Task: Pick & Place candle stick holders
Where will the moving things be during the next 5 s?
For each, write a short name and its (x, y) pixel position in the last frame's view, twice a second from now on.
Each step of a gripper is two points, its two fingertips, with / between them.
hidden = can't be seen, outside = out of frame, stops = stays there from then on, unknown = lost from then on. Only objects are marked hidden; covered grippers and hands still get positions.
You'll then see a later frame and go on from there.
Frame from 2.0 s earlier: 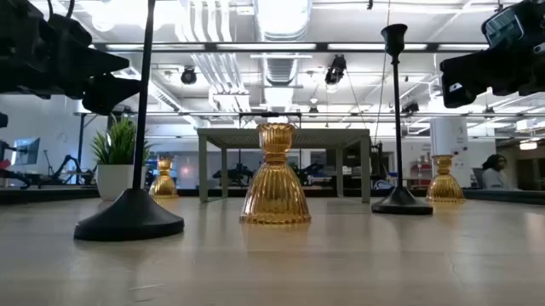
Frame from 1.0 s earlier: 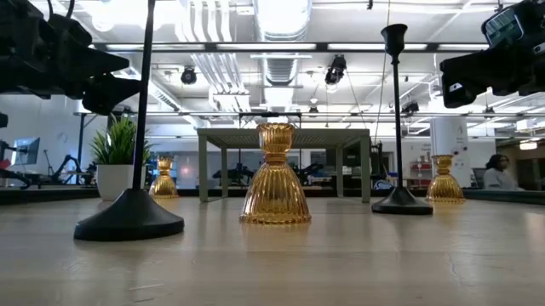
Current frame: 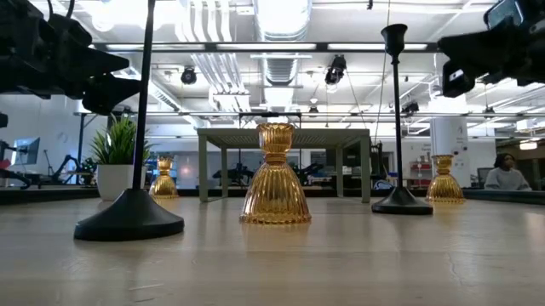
robot's left gripper: (144, 90)/(126, 71) (144, 90)/(126, 71) (144, 91)/(126, 71) (144, 90)/(126, 71) (147, 79)/(132, 58) (147, 72)/(133, 51) (147, 73)/(135, 51) stops
robot's right gripper: (439, 40)/(439, 40) (434, 28)/(434, 28) (429, 27)/(429, 27) (420, 32)/(420, 32) (462, 105)/(462, 105) (470, 141)/(470, 141) (463, 150)/(466, 150) (449, 176)/(468, 176) (428, 168)/(452, 170) (425, 170)/(446, 170) (428, 176)/(438, 176)

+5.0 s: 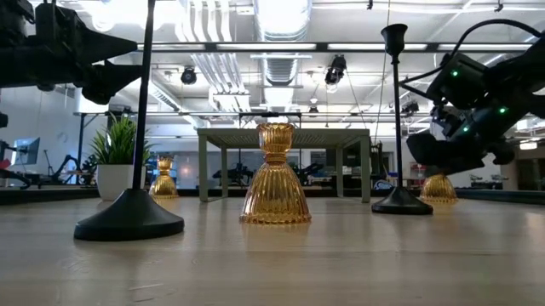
amber glass candlestick holder: (438, 178) (430, 171) (404, 103) (354, 96) (321, 112) (321, 122) stops
robot's left gripper: (148, 74)/(137, 54) (148, 81)/(138, 61) (148, 81)/(139, 61) (148, 80)/(139, 61) (148, 83)/(141, 64) (148, 84)/(141, 65) (148, 83)/(141, 65) (148, 83)/(141, 65) (148, 83)/(142, 65) (146, 67)/(145, 50) (165, 35)/(175, 23)
robot's right gripper: (428, 176)/(438, 176) (418, 165)/(427, 164) (392, 100)/(399, 99) (347, 94)/(352, 96) (313, 109)/(318, 109) (316, 119)/(321, 120) (318, 121)/(323, 122) (317, 121)/(325, 124) (319, 106)/(329, 109) (347, 66)/(355, 72) (359, 69)/(366, 74)

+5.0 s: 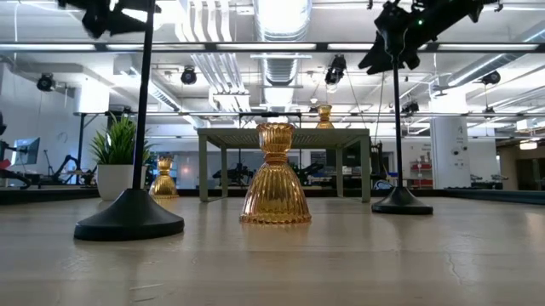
amber glass candlestick holder: (163, 177) (163, 177) (163, 177) (163, 177) (163, 177) (163, 177) (163, 172) (163, 167) (177, 152) (199, 131) (221, 110)
robot's left gripper: (165, 35)/(175, 23) (176, 45)/(189, 44) (165, 103)/(179, 104) (164, 137)/(178, 138) (150, 152)/(164, 153) (149, 162)/(162, 162) (164, 166)/(169, 165) (162, 159)/(164, 159) (168, 129)/(170, 129) (200, 88)/(201, 87) (215, 99)/(217, 98)
robot's right gripper: (359, 69)/(366, 74) (361, 89)/(368, 93) (370, 93)/(376, 96) (376, 106)/(382, 109) (377, 108)/(382, 110) (372, 102)/(378, 105) (371, 102)/(378, 105) (371, 102)/(377, 104) (371, 102)/(377, 104) (368, 99)/(375, 102) (365, 95)/(371, 97)

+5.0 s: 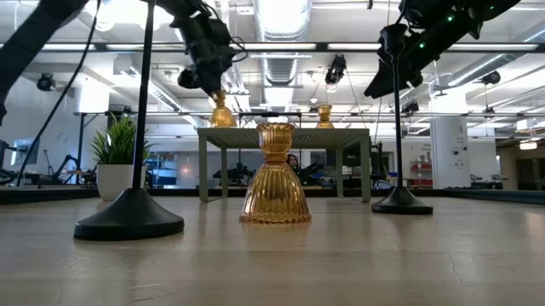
amber glass candlestick holder: (221, 110) (232, 120) (237, 123) (239, 123) stops
robot's left gripper: (215, 99)/(217, 98) (226, 112)/(228, 111) (233, 111)/(234, 111) (234, 111)/(235, 110) (234, 111)/(236, 110) (234, 112)/(238, 109) (234, 112)/(239, 109) (234, 99)/(239, 96) (219, 48)/(223, 43) outside (214, 52)/(209, 45)

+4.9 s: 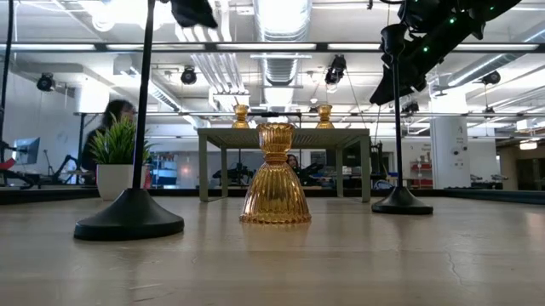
amber glass candlestick holder: (275, 173) (275, 173) (275, 173) (275, 173) (275, 173) (276, 173) (278, 173) (278, 173) (276, 173) (280, 170) (292, 107)
robot's left gripper: (214, 31)/(210, 23) (209, 94)/(200, 88) (220, 121)/(211, 119) (244, 166)/(233, 164) (251, 148)/(222, 142) (268, 136)/(241, 131) (285, 148)/(255, 143) (290, 153)/(259, 148) (288, 151)/(266, 147) (292, 150)/(276, 146) (311, 97)/(305, 88)

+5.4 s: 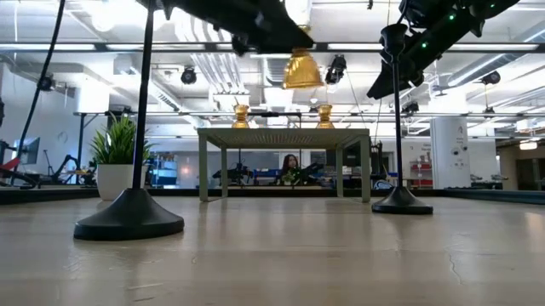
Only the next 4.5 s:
amber glass candlestick holder: (301, 57) (282, 82) (286, 113) (284, 121) (284, 122) (284, 122) (285, 122) stops
robot's left gripper: (298, 49)/(304, 44) (278, 77)/(288, 74) (281, 100)/(290, 98) (278, 111)/(287, 109) (279, 110)/(288, 108) (277, 113)/(289, 110) (280, 102)/(294, 98) (265, 57)/(278, 53) (241, 41)/(250, 36) (220, 42)/(221, 41)
robot's right gripper: (368, 96)/(373, 98) (368, 94)/(374, 95) (369, 93)/(374, 95) (369, 93)/(374, 95) (369, 93)/(374, 95) (369, 93)/(374, 95) (369, 93)/(374, 95) (369, 92)/(374, 94) (346, 72)/(347, 77) (321, 96)/(321, 96)

